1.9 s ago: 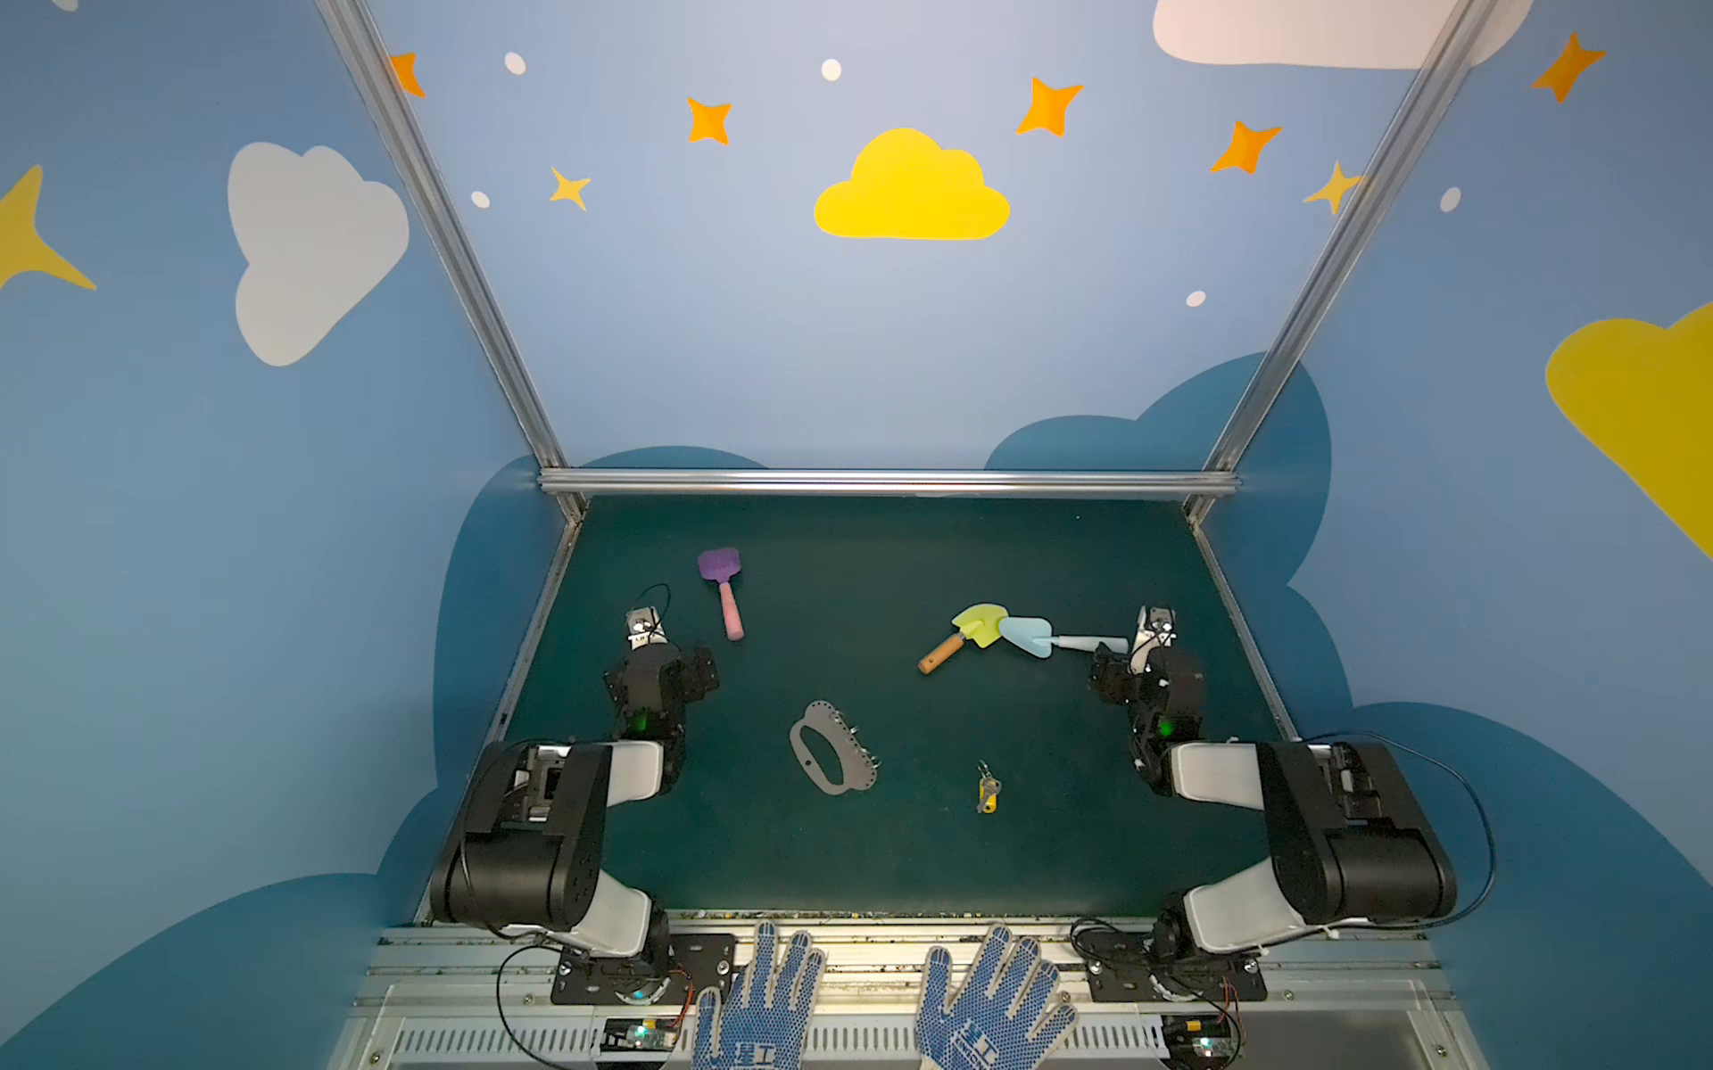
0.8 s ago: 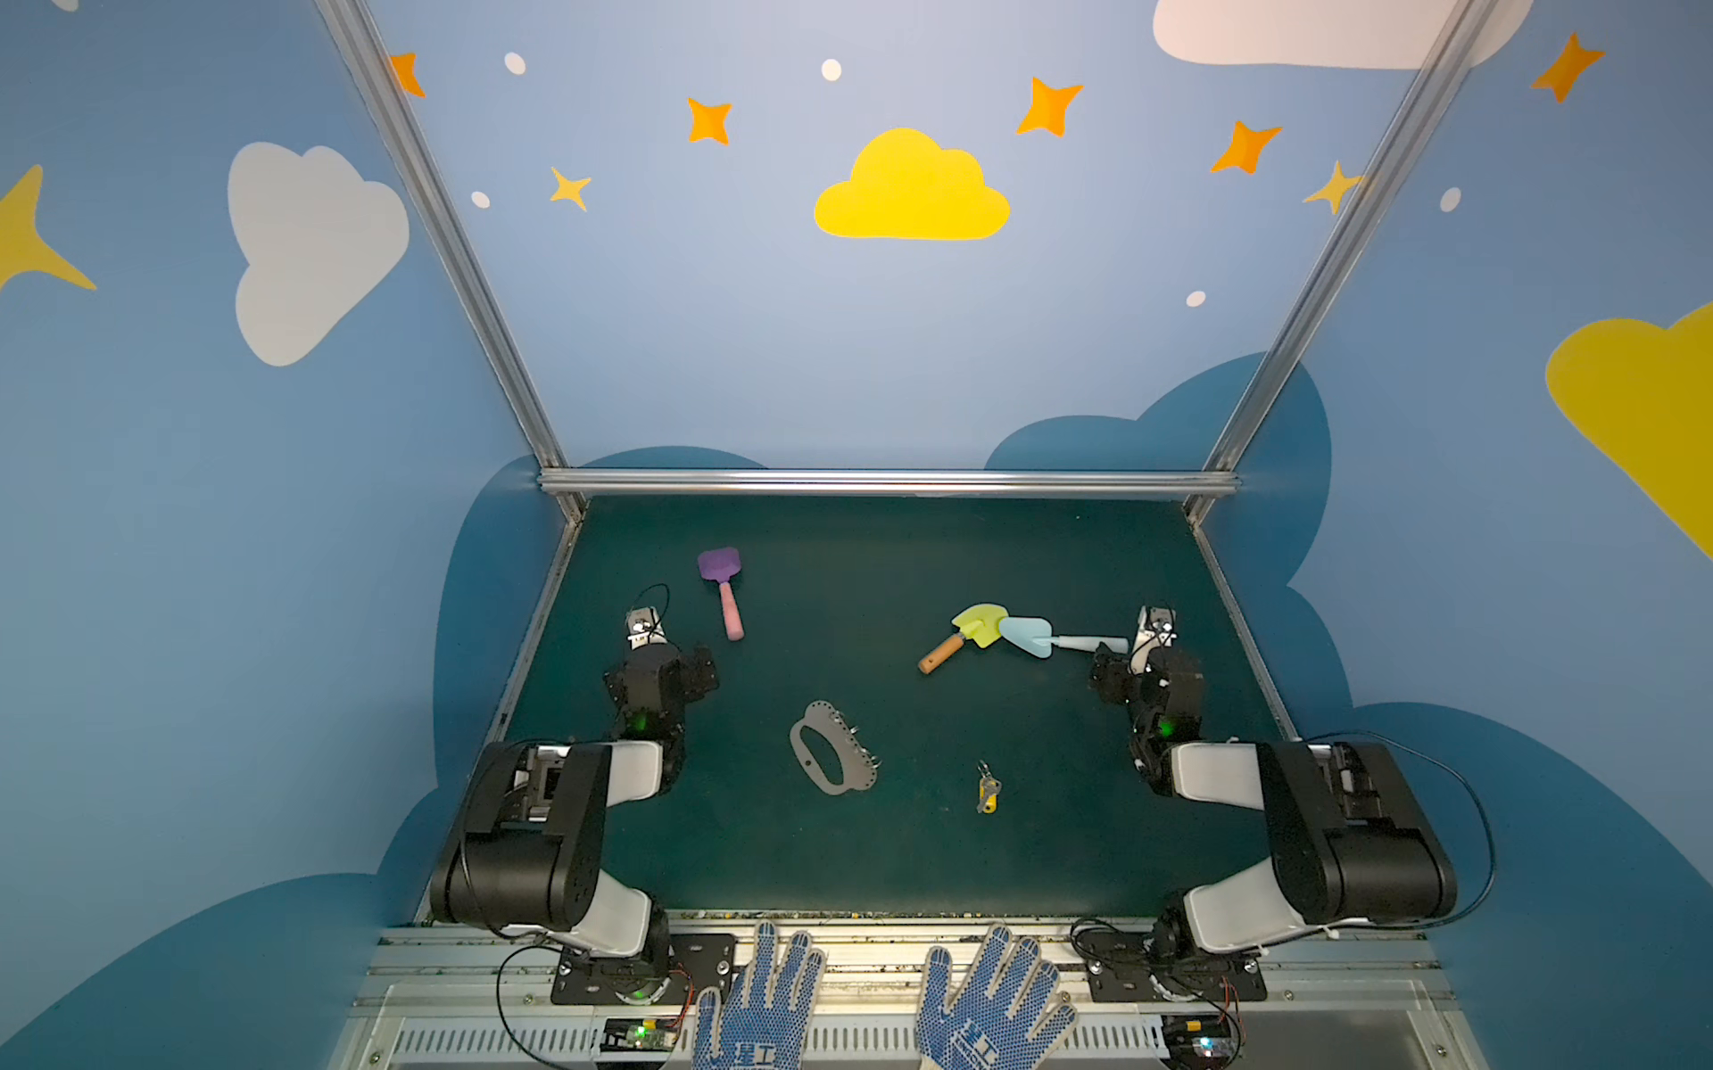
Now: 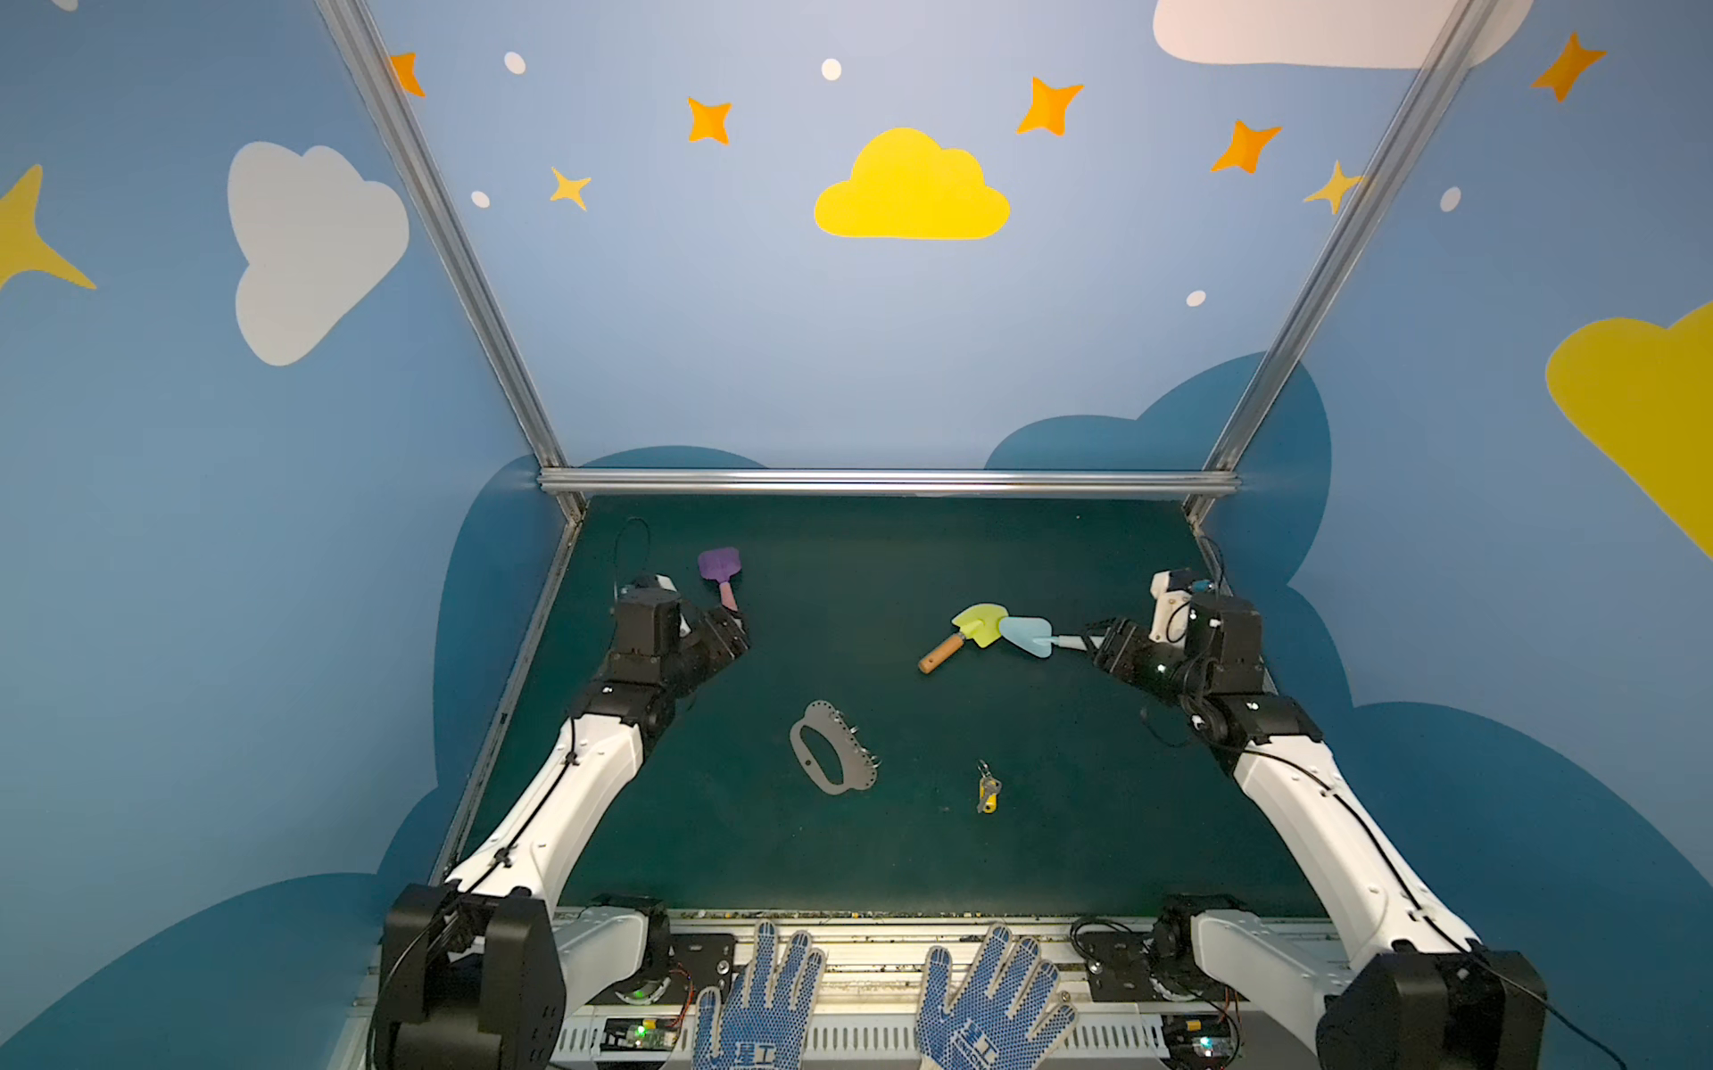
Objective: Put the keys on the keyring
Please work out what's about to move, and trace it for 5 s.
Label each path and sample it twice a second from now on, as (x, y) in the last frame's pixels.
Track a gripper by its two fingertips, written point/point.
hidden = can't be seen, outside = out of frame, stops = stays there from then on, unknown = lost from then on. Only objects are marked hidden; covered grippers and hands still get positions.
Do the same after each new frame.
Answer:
key with yellow tag: (988, 789) (988, 789) (987, 789) (982, 782) (961, 747) (937, 713) (932, 697) stops
left gripper: (733, 613)/(747, 642) (818, 691)/(823, 707) (840, 703)/(840, 714) (840, 700)/(840, 711) (851, 682)/(851, 692) (891, 670)/(891, 678) (920, 680)/(920, 686) stops
right gripper: (1095, 623)/(1087, 653) (1010, 722)/(1002, 744) (990, 757)/(985, 780) (981, 755)/(981, 770) (964, 727)/(965, 736) (945, 699)/(945, 707) (942, 686)/(942, 692) stops

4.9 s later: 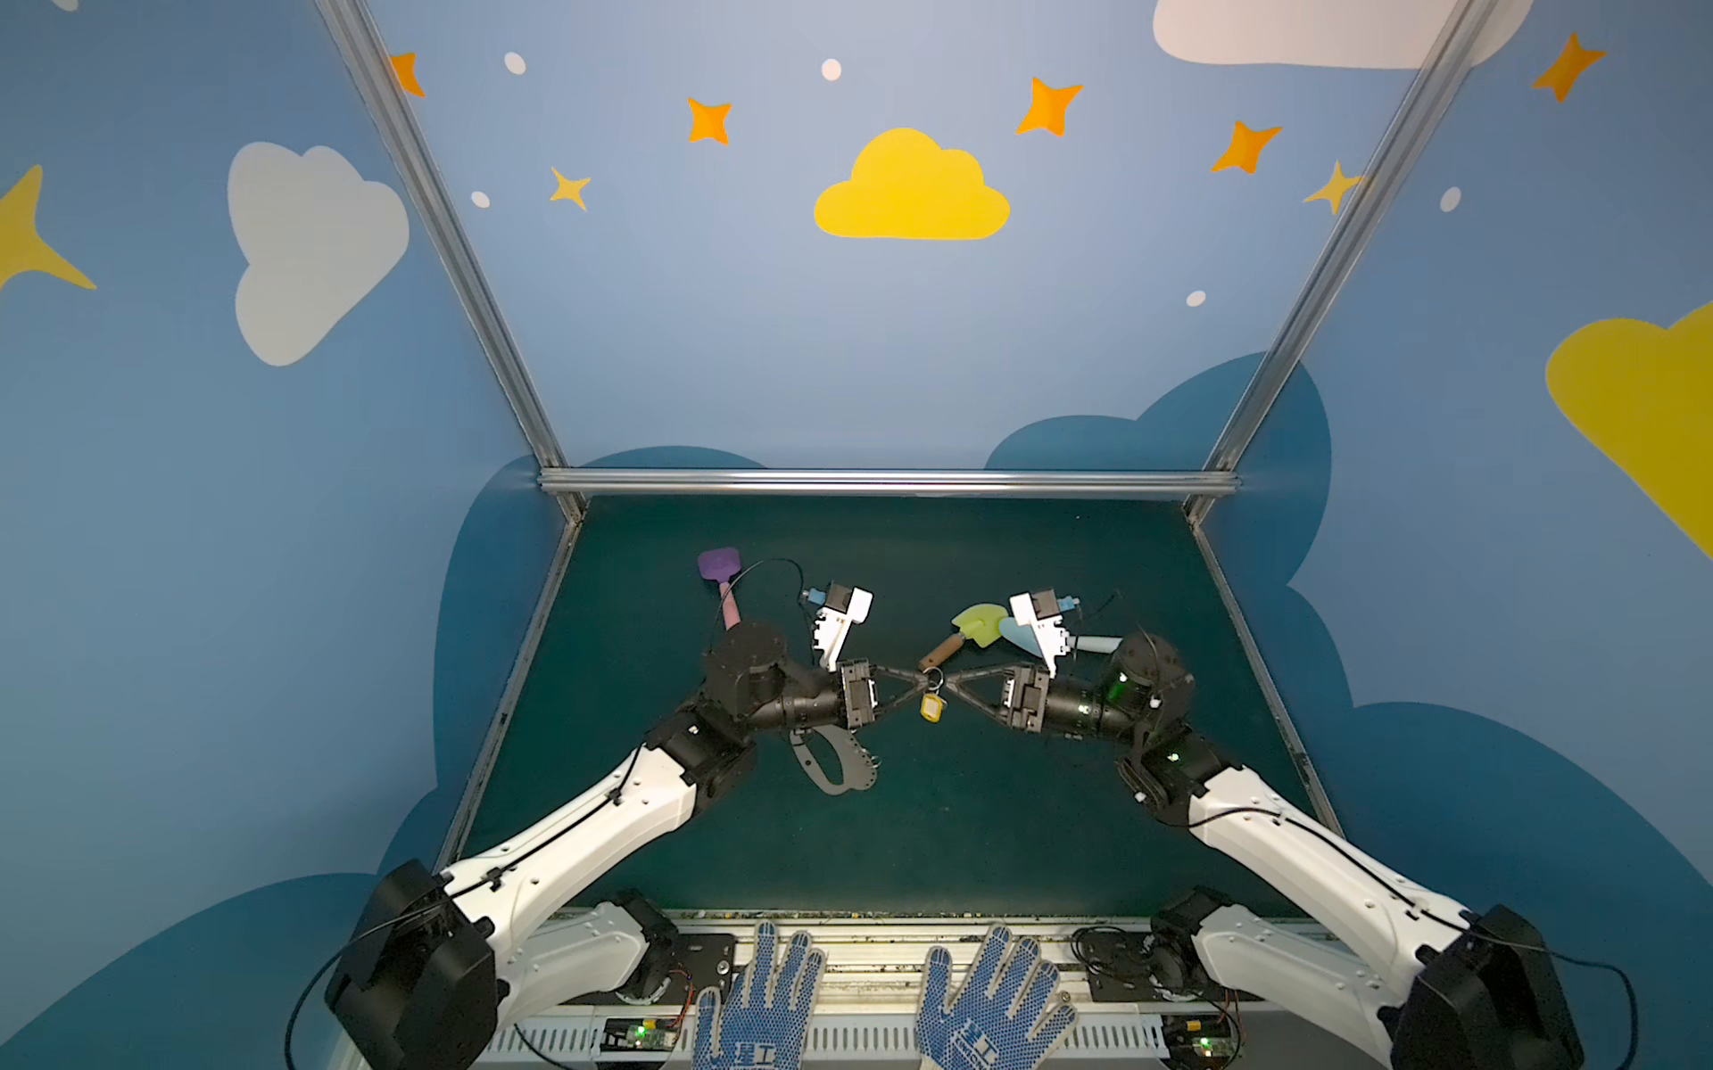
right gripper: (945, 679)/(945, 685) (931, 677)/(931, 682) (931, 679)/(931, 684) (937, 682)/(937, 687) (940, 683)/(940, 691) (950, 695)/(950, 704) (954, 701)/(954, 712) (951, 703)/(951, 714) (948, 704)/(947, 714) stops

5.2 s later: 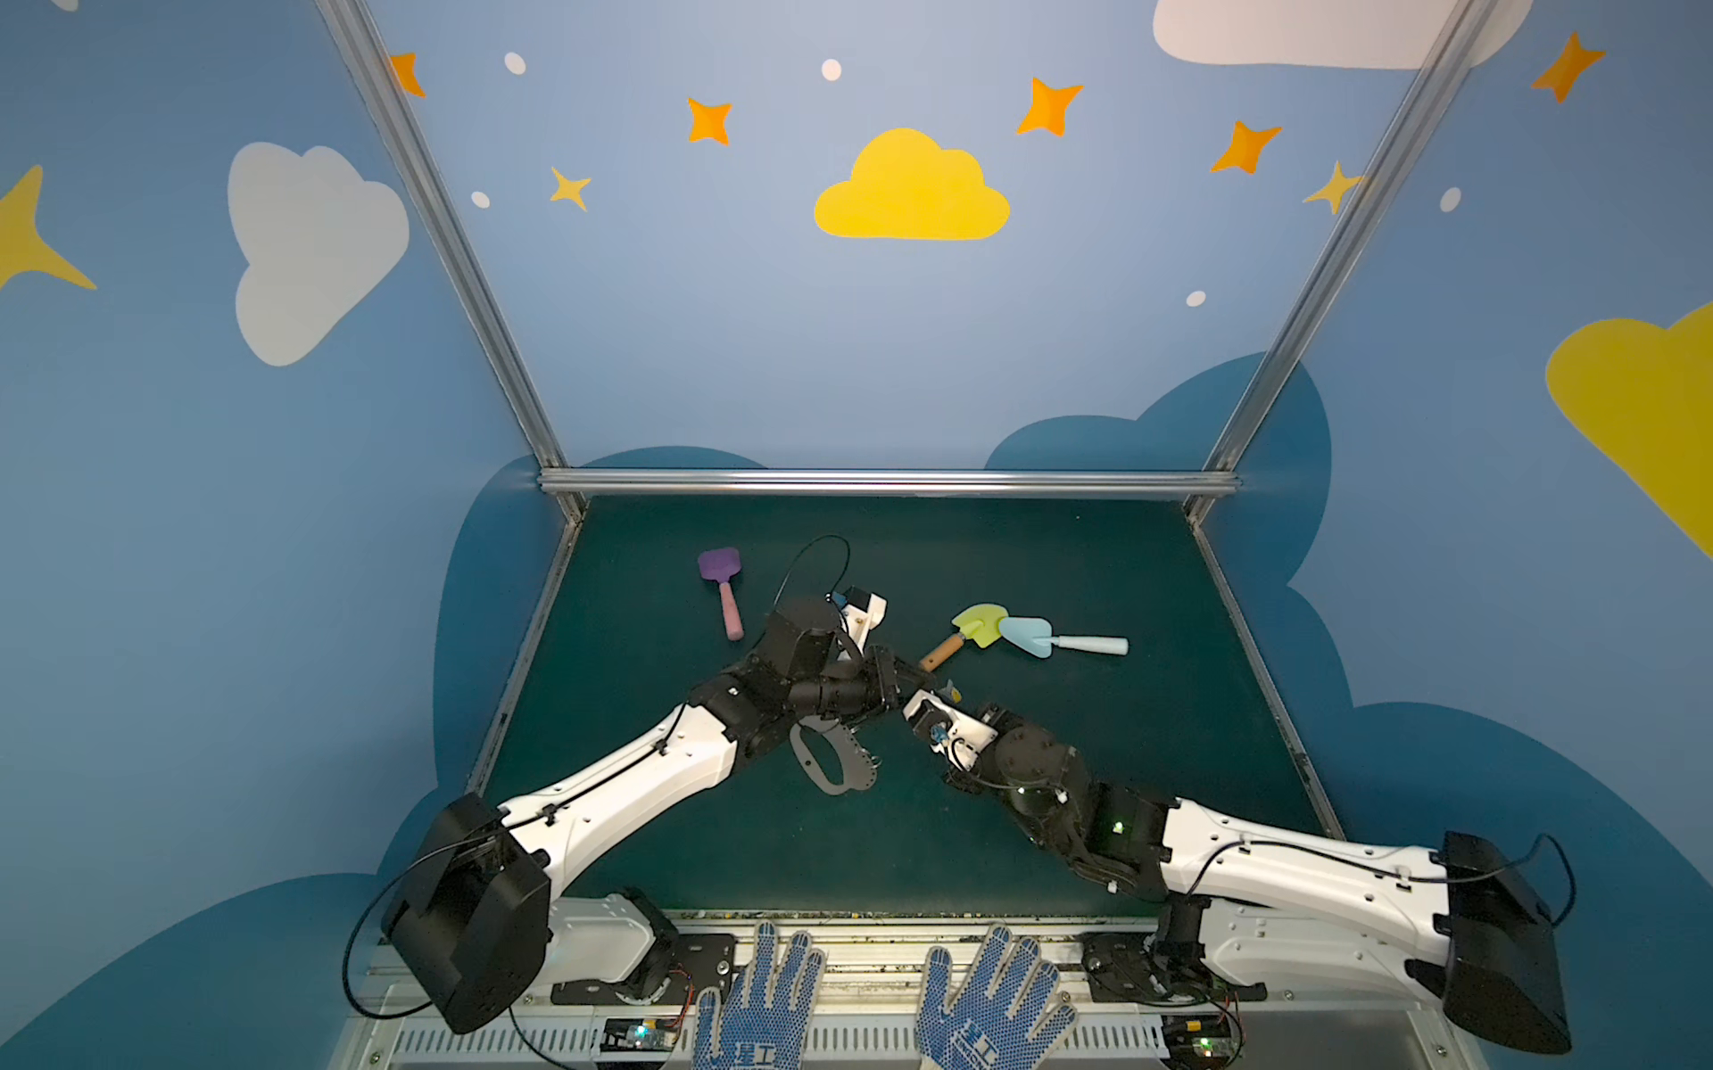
key with yellow tag: (950, 695) (926, 698) (925, 696) (937, 690) (938, 690) (940, 691) (940, 694) (931, 697) (931, 690) (931, 703) (929, 728)
left gripper: (939, 679)/(939, 685) (928, 679)/(928, 685) (926, 673)/(926, 678) (929, 669)/(929, 674) (930, 669)/(930, 674) (932, 669)/(932, 674) (933, 668)/(933, 674) (926, 666)/(926, 672) (911, 668)/(911, 675) (889, 684)/(888, 693) (862, 709)/(859, 720)
right gripper: (945, 704)/(937, 722) (974, 688)/(968, 700) (958, 672)/(957, 681) (945, 671)/(945, 676) (945, 670)/(945, 675) (944, 669)/(944, 675) (941, 672)/(941, 677) (937, 674)/(937, 679) (937, 672)/(937, 677) (936, 687)/(936, 694) (934, 714)/(934, 722)

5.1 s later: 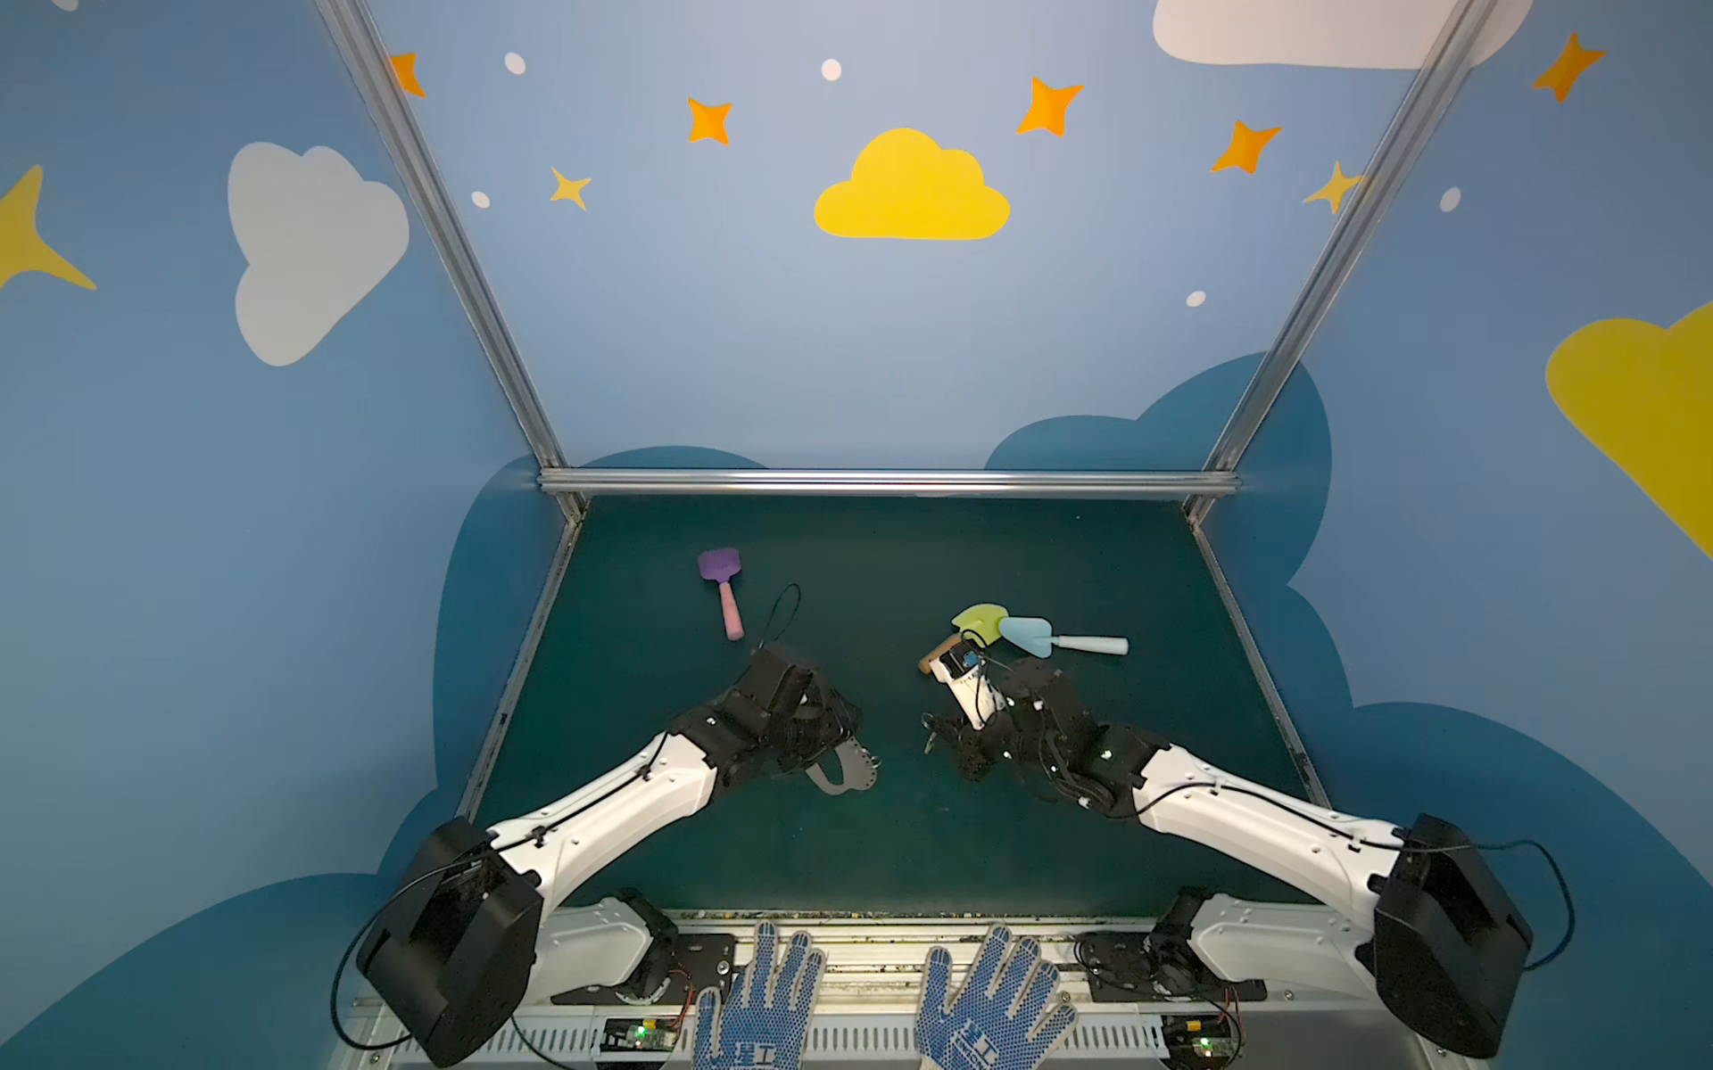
key with yellow tag: (929, 733) (927, 724) (925, 713) (925, 707) (928, 708) (931, 709) (931, 702) stops
left gripper: (856, 714)/(854, 725) (848, 720)/(846, 732) (842, 718)/(839, 731) (848, 705)/(846, 717) (873, 674)/(872, 684) (899, 643)/(899, 652) (915, 649)/(915, 657) (925, 664)/(925, 672) stops
right gripper: (934, 720)/(934, 728) (932, 711)/(932, 719) (930, 701)/(930, 709) (930, 694)/(930, 702) (933, 690)/(933, 698) (936, 685)/(936, 693) (938, 682)/(938, 690) (935, 677)/(935, 683) (936, 675)/(936, 680) stops

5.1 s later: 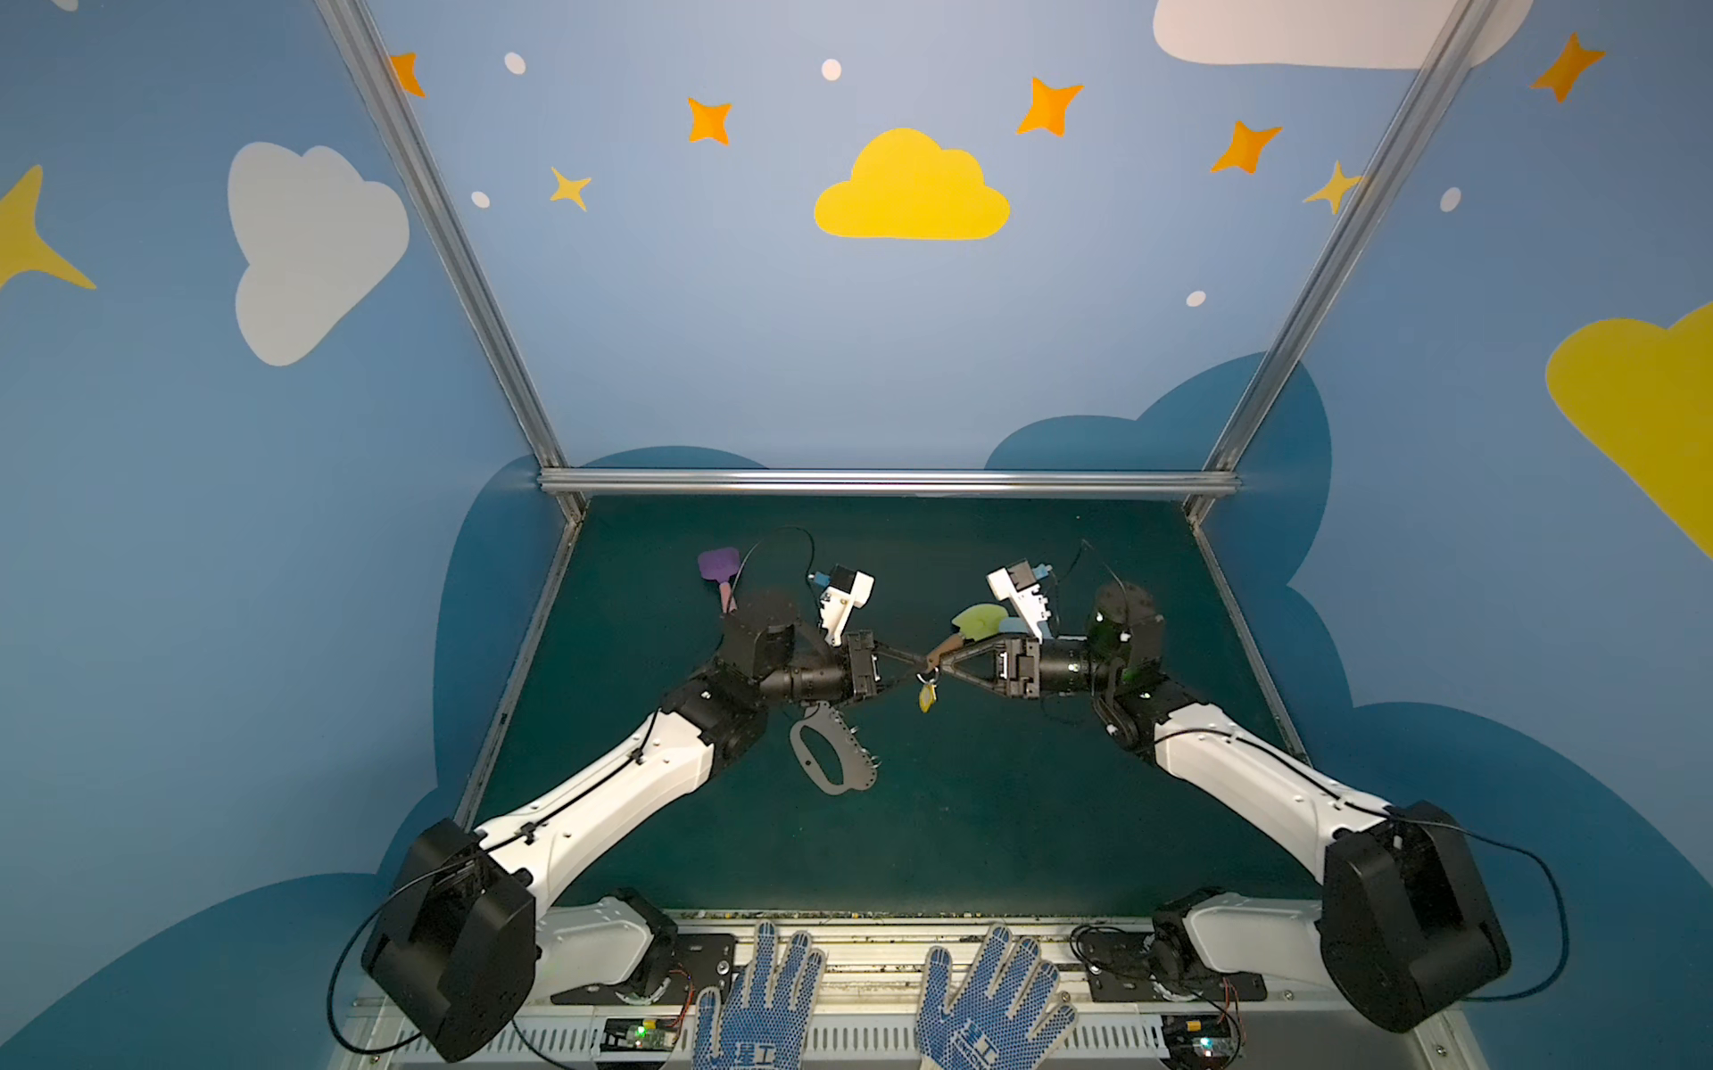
key with yellow tag: (926, 690) (921, 682) (910, 675) (916, 683) (923, 692) (930, 709) (937, 719) stops
left gripper: (923, 661)/(923, 669) (920, 656)/(920, 664) (912, 649)/(912, 657) (897, 642)/(897, 650) (876, 663)/(875, 674) (865, 710)/(855, 728) (870, 734)/(844, 758) (865, 735)/(823, 761) (854, 732)/(802, 759) (845, 728)/(798, 758) (849, 728)/(815, 759)
right gripper: (939, 661)/(939, 669) (924, 662)/(924, 668) (921, 662)/(921, 667) (927, 669)/(927, 675) (933, 680)/(933, 687) (938, 697)/(938, 705) (945, 707)/(945, 715) stops

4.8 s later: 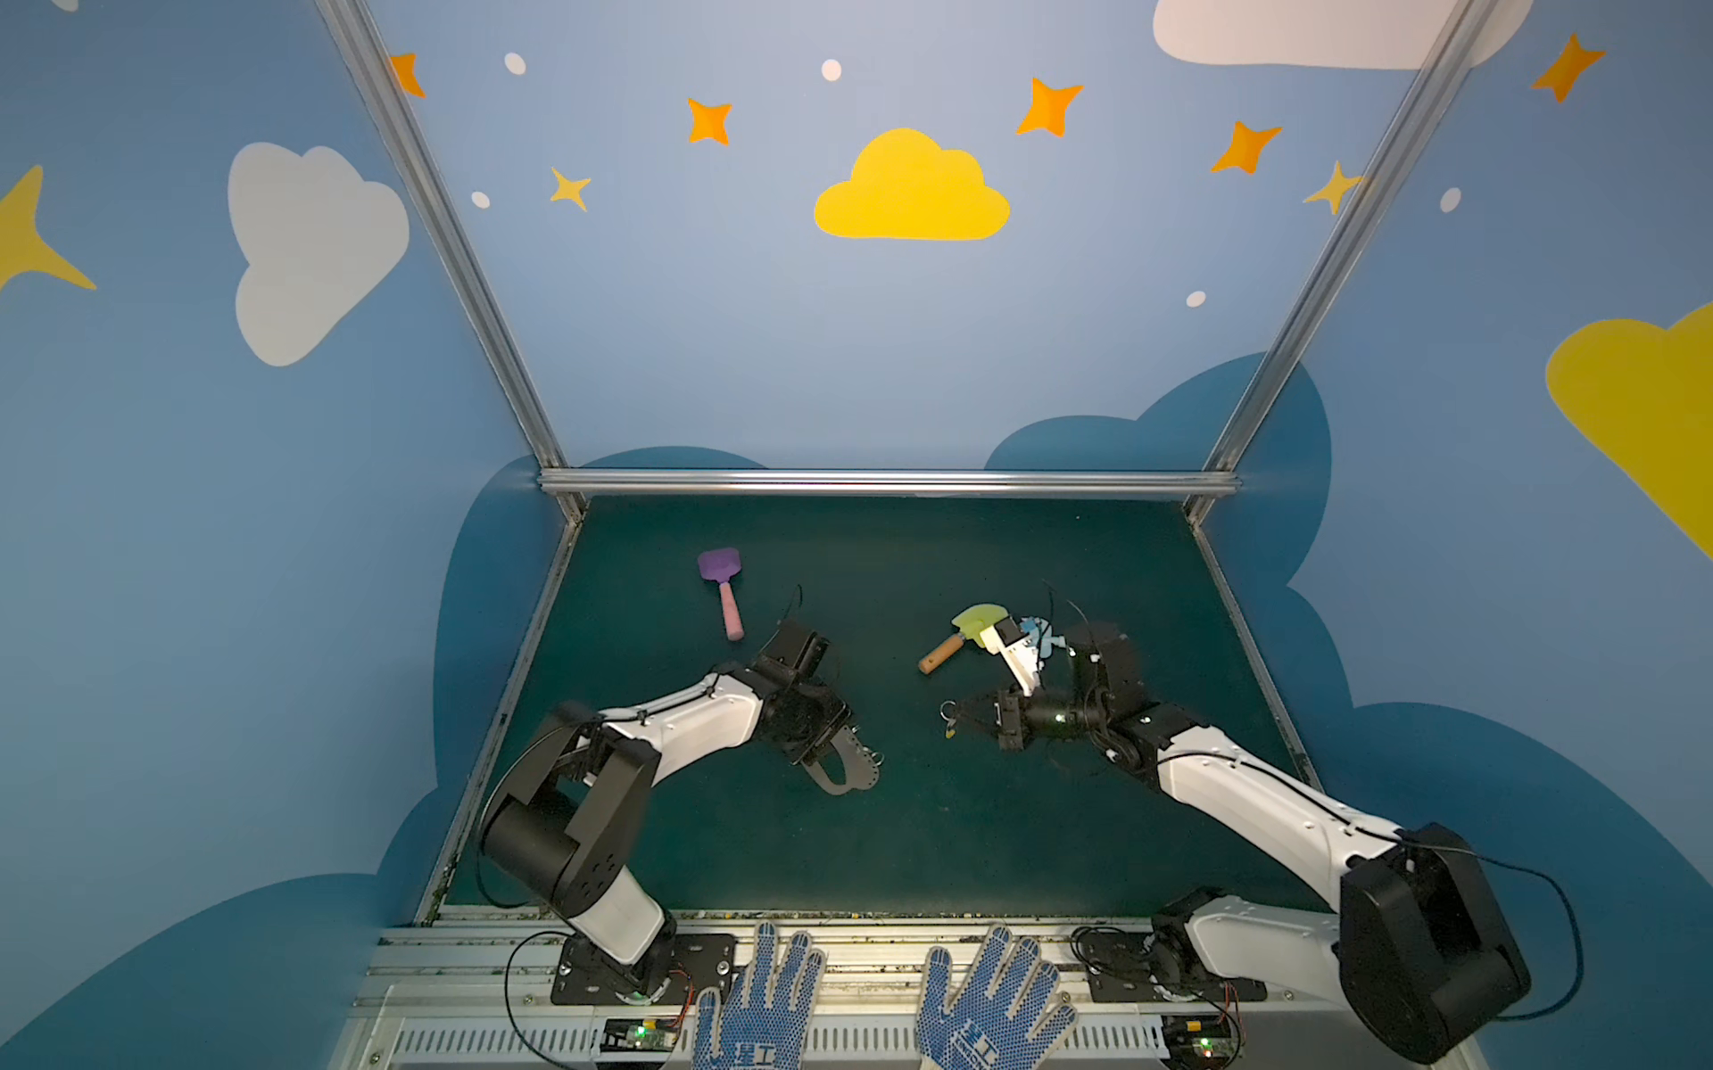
grey metal keyring plate: (832, 749) (834, 747) (839, 742) (844, 725) (825, 717) stops
left gripper: (848, 728)/(811, 762) (850, 728)/(821, 754) (849, 722)/(827, 743) (855, 704)/(837, 719) (836, 700)/(820, 708) (824, 696)/(808, 704) (841, 720)/(793, 753) (853, 724)/(805, 771) (846, 709)/(804, 741) stops

